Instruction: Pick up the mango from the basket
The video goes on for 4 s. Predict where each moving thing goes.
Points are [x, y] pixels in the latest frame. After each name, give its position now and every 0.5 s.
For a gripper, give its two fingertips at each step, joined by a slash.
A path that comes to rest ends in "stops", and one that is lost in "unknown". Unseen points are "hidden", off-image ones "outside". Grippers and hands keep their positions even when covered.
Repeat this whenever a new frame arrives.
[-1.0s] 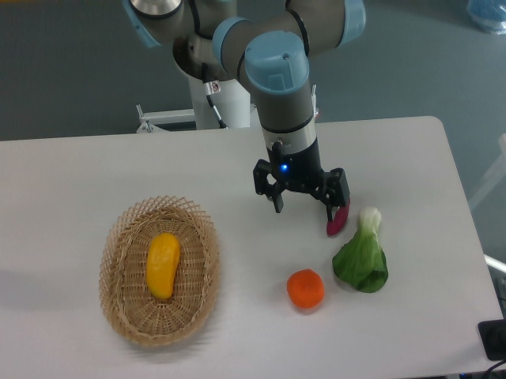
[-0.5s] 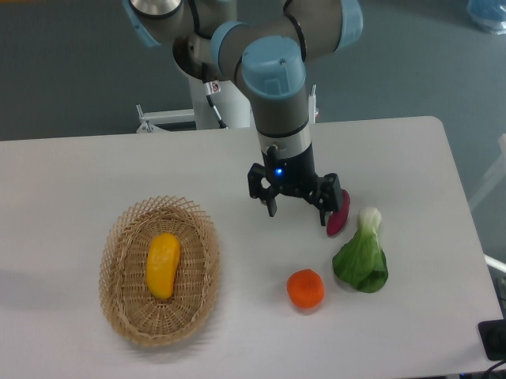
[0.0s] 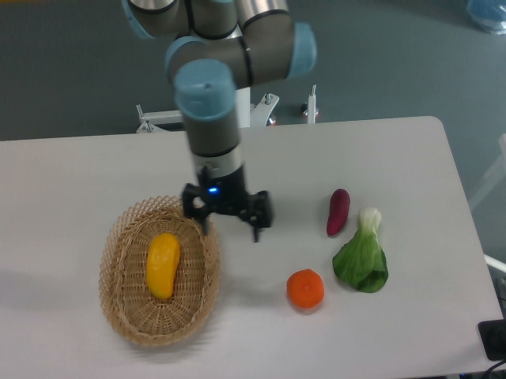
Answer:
yellow mango: [163, 265] [163, 265] [163, 265] [163, 265] [159, 267] [162, 272] [266, 252] [346, 232] [352, 230]
gripper: [257, 238]/[210, 232] [185, 253]/[139, 245] [178, 260]/[136, 249] [181, 260]/[139, 249] [175, 262]/[145, 254] [172, 263]/[149, 257] [280, 257]/[250, 254] [362, 224]/[333, 220] [371, 222]/[343, 217]

